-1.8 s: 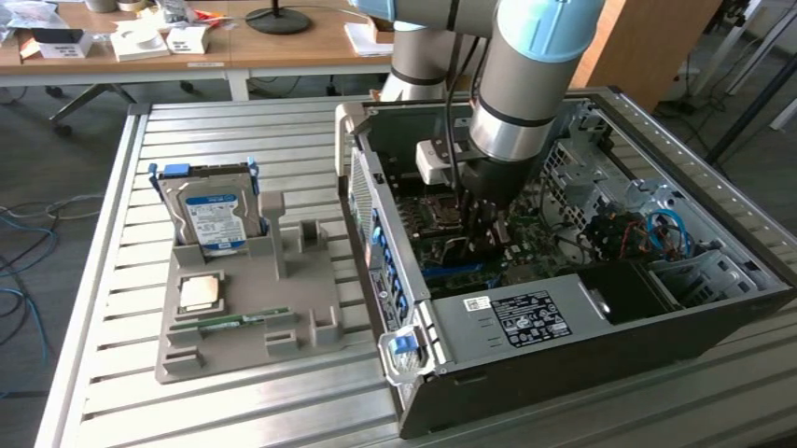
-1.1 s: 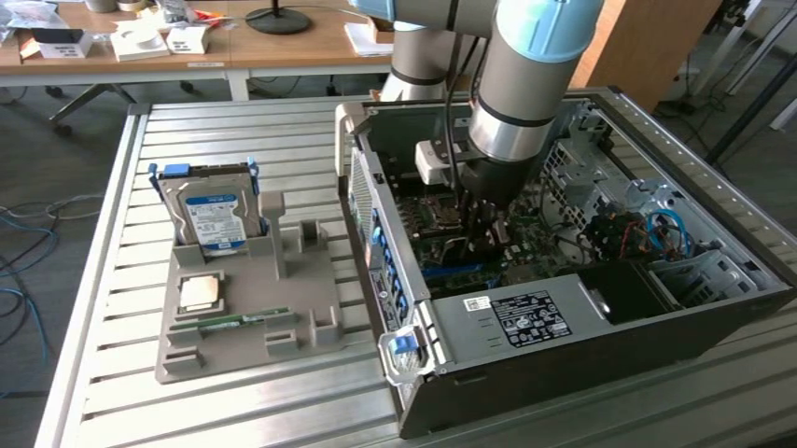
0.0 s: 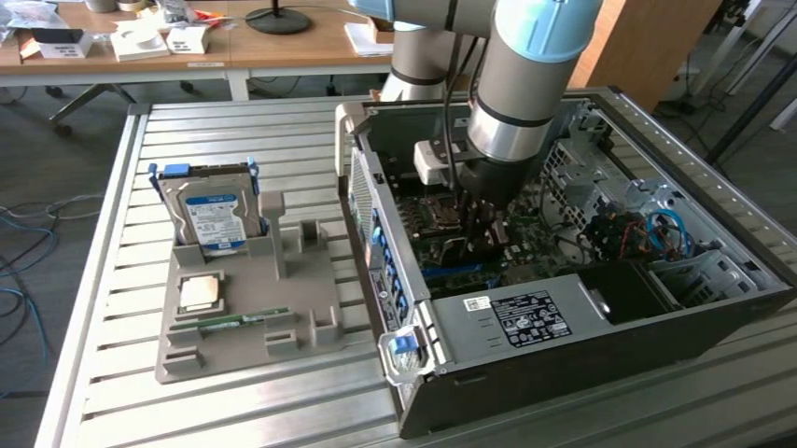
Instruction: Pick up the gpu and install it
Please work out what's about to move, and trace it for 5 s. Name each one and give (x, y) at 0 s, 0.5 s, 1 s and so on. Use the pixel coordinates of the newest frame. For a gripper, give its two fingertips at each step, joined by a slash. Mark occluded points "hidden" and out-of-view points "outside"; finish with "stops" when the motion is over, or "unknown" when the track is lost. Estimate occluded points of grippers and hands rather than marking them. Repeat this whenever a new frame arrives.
gripper: (464, 242)/(468, 251) (464, 242)/(468, 252) (464, 242)/(468, 252) (464, 242)/(468, 252) (464, 242)/(468, 252) (464, 243)/(468, 252) (464, 243)/(468, 252) (464, 243)/(468, 252) (463, 241)/(469, 254) (463, 239)/(469, 254) (470, 218)/(477, 233)

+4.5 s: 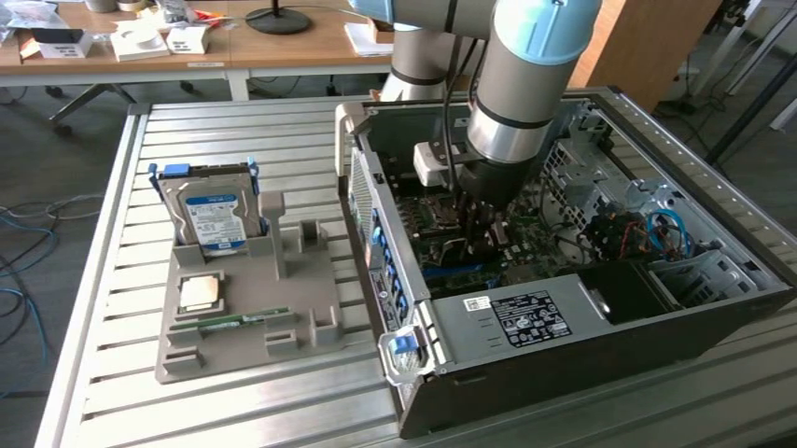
gripper: (463, 239)/(469, 254) (470, 218)/(477, 233) (473, 210)/(480, 225) (475, 202)/(483, 217) (478, 194)/(485, 209) (480, 188)/(487, 203) (480, 188)/(487, 203) (480, 188)/(487, 203) (481, 191)/(486, 201) stops

